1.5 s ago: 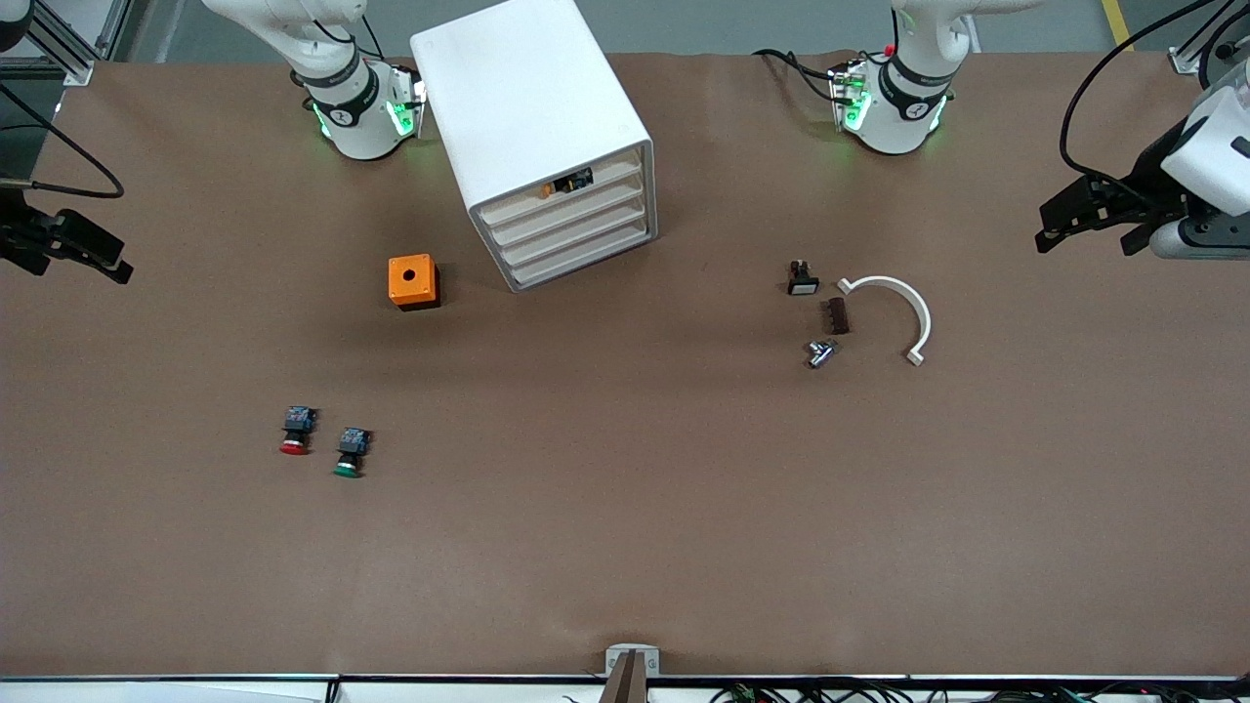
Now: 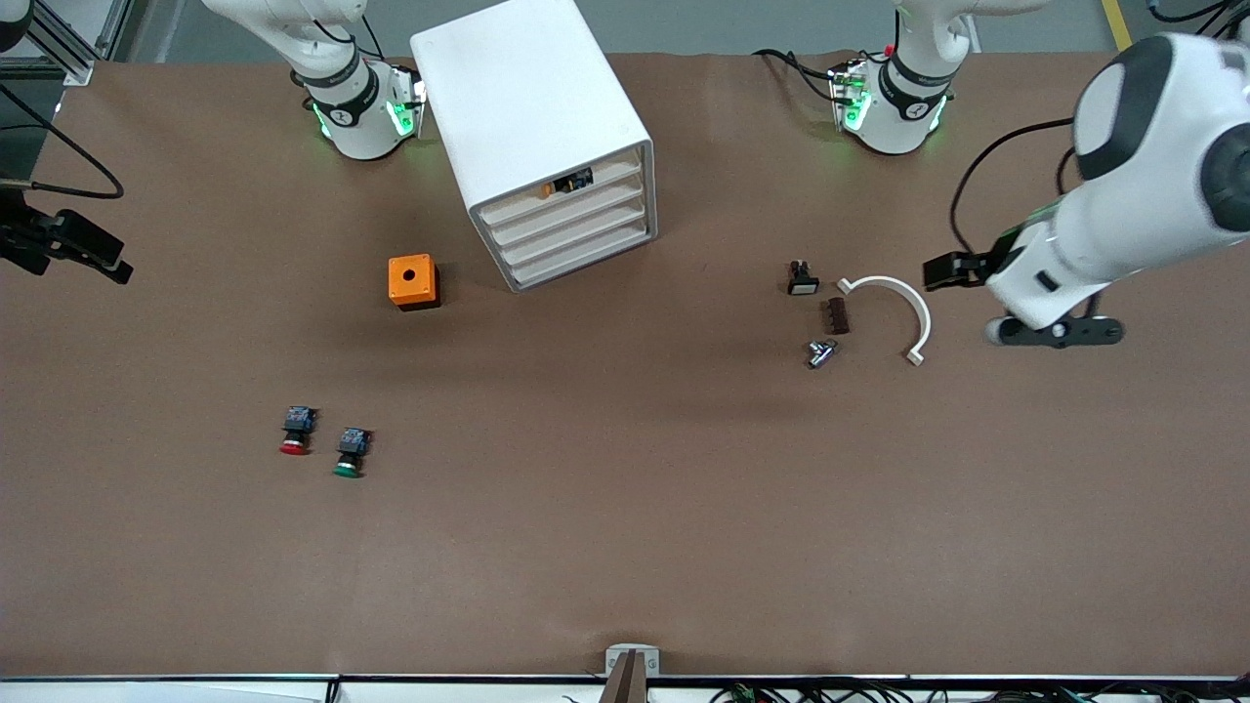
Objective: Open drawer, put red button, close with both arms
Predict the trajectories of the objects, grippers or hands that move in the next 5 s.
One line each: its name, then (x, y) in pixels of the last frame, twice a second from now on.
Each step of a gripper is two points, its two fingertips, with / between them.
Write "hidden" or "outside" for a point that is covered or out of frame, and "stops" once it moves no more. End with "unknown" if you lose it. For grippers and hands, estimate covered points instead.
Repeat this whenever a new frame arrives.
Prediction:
white drawer: (539, 145) (539, 145) (539, 145) (539, 145) (539, 145) (539, 145) (539, 145) (539, 145) (539, 145) (543, 154) (554, 182)
robot's left gripper: (932, 284)/(1001, 284) (828, 296)/(890, 282) (731, 305)/(778, 267) (682, 288)/(715, 240) (654, 290)/(664, 241) (634, 272)/(633, 233) (613, 225)/(613, 201) (604, 197)/(604, 181) (606, 193)/(606, 189) (609, 197)/(609, 193) (621, 226)/(621, 220)

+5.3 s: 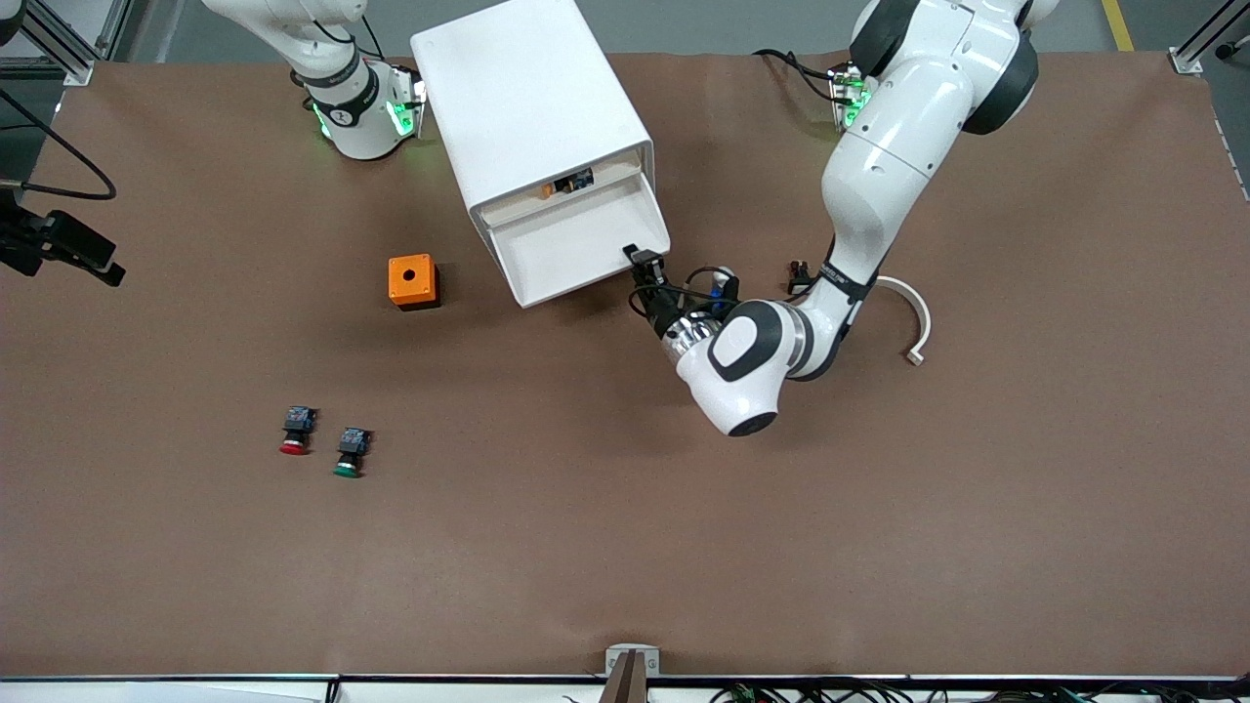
robot's left gripper: (627, 254)/(627, 247) (632, 273)/(632, 259) (622, 292)/(637, 248) (614, 312)/(644, 264) (626, 351)/(663, 302) (633, 370)/(672, 326) (638, 394)/(681, 355) (649, 397)/(695, 360) (649, 396)/(699, 364) (652, 397)/(703, 367) (651, 416)/(703, 387)
robot's right gripper: (40, 269)/(117, 279) (41, 269)/(118, 279) (41, 269)/(117, 279) (45, 271)/(121, 281) (99, 328)/(167, 337) (174, 381)/(235, 387) (214, 407)/(269, 414) (253, 418)/(302, 424) (266, 412)/(311, 418) (285, 414)/(305, 416) (287, 418)/(308, 421)

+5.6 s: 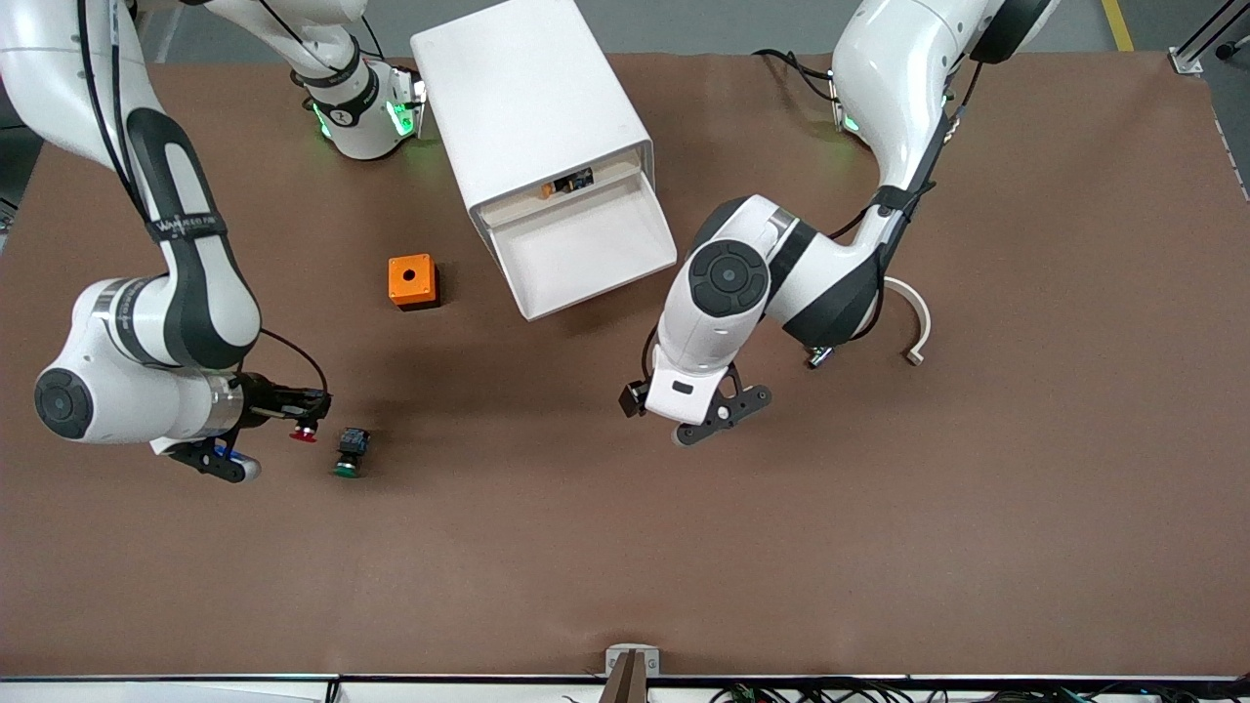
red push button: (307, 416) (383, 346) (474, 299) (563, 273) (574, 274) (584, 275) hidden hidden hidden hidden (559, 211)
white drawer: (568, 217) (568, 217) (568, 217) (568, 217) (568, 217) (568, 217) (568, 216) (567, 214) (565, 208) (553, 177) (541, 150)
robot's left gripper: (640, 409)/(693, 382) (640, 406)/(693, 379) (632, 395)/(684, 370) (631, 393)/(683, 369) (628, 391)/(681, 366) (615, 376)/(668, 354) (598, 354)/(650, 333) (584, 330)/(633, 307) (564, 304)/(614, 284) (548, 273)/(598, 255) (538, 250)/(585, 229)
robot's right gripper: (306, 392)/(326, 400) (390, 318)/(411, 332) (483, 267)/(498, 288) (574, 253)/(584, 274) (596, 251)/(604, 272) (575, 255)/(591, 298) (448, 286)/(478, 335) (304, 321)/(355, 354) (164, 334)/(230, 346) (87, 306)/(165, 307) (71, 296)/(153, 296)

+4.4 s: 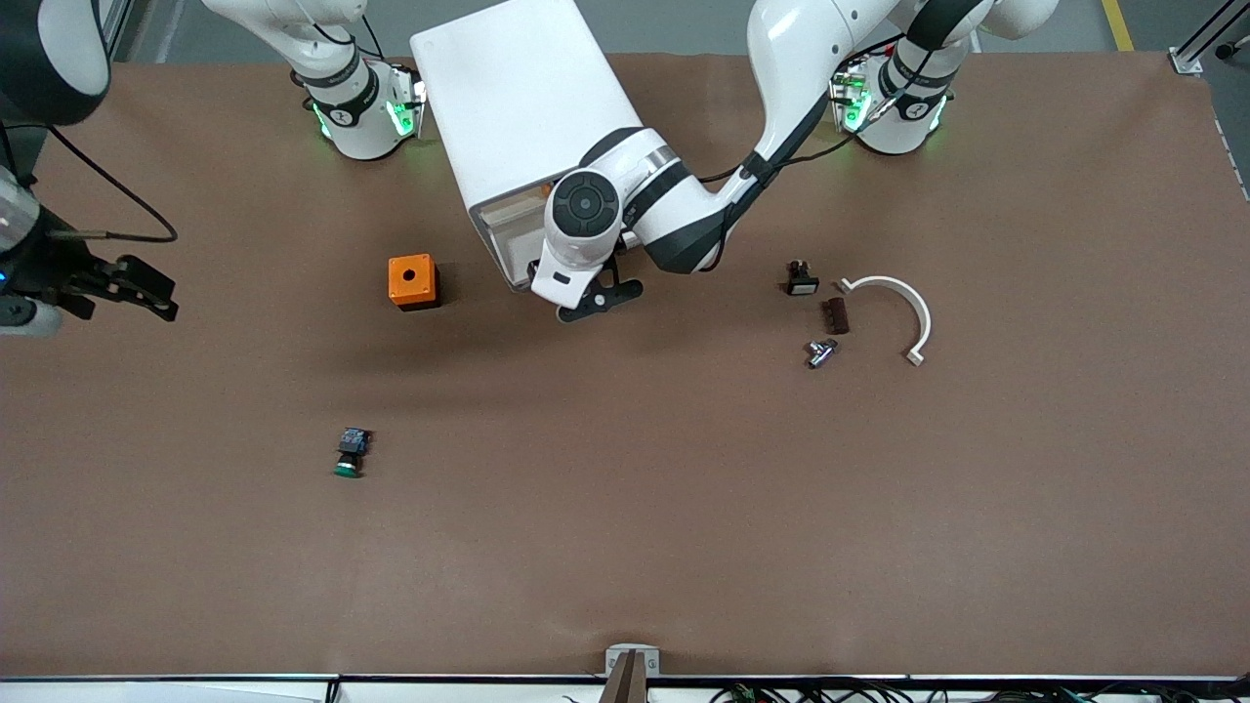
white drawer: (555, 182) (541, 151) stops
robot's left gripper: (550, 277)/(600, 259) (538, 252)/(586, 230) (537, 248)/(582, 223) (540, 248)/(584, 222) (566, 289)/(613, 264) (661, 333)/(718, 333) (799, 356)/(858, 346) (911, 336)/(977, 330) (975, 323)/(1045, 324) (990, 302)/(1065, 304) (1028, 287)/(1105, 287)
robot's right gripper: (94, 312)/(171, 314) (74, 295)/(155, 296) (52, 295)/(138, 296) (20, 313)/(109, 316) (29, 322)/(117, 324) stops

